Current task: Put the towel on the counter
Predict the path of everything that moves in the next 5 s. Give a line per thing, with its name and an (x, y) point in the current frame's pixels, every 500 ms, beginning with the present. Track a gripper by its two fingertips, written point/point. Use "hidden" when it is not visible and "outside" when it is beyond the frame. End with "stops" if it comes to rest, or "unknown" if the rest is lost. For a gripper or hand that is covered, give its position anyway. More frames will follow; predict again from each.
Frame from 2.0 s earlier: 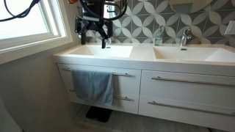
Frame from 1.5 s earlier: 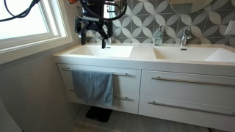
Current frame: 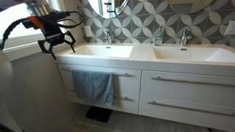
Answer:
gripper: (75, 52)/(58, 59) (76, 53)/(61, 60) (78, 58)/(68, 68) (82, 60)/(74, 70) (82, 61)/(75, 71) (83, 62)/(77, 72) (83, 66)/(78, 76) (85, 67)/(80, 77) (87, 69)/(83, 77) (88, 71)/(87, 75) (88, 71)/(87, 73)

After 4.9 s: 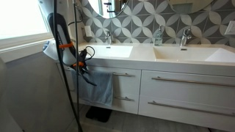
gripper: (88, 71)/(87, 73) (88, 71)/(87, 73) (85, 68)/(84, 71) (85, 68)/(84, 71) (86, 68)/(85, 72) (87, 69)/(86, 72) (87, 70)/(86, 73) (87, 71)/(87, 72) (87, 71)/(86, 72) (85, 68)/(85, 69) (84, 69)/(84, 70)

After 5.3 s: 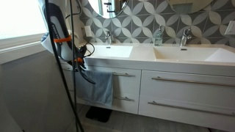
blue-gray towel: (93, 87) (93, 87) (93, 87) (93, 87) (92, 86) (92, 81) (93, 68) (97, 52) (104, 45) (116, 36) (139, 20)
gripper: (85, 69)/(84, 71) (87, 69)/(86, 72) (88, 70)/(87, 73) (88, 71)/(88, 71) (87, 70)/(87, 71) (87, 63)/(87, 64) (90, 46)/(90, 46) (97, 25)/(97, 26) (97, 25)/(97, 26) outside outside

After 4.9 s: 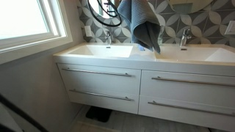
blue-gray towel: (141, 20) (129, 24) (137, 35) (137, 41) (137, 45) (138, 47) (141, 43) (145, 40) (141, 46) (140, 49) (140, 50)
gripper: outside outside (134, 1)/(134, 2) (137, 13)/(137, 14) (141, 23)/(141, 24) (148, 23)/(146, 28) (151, 7)/(146, 20) outside/(149, 12) (148, 13)/(141, 26) (143, 25)/(133, 34) (125, 31)/(113, 37)

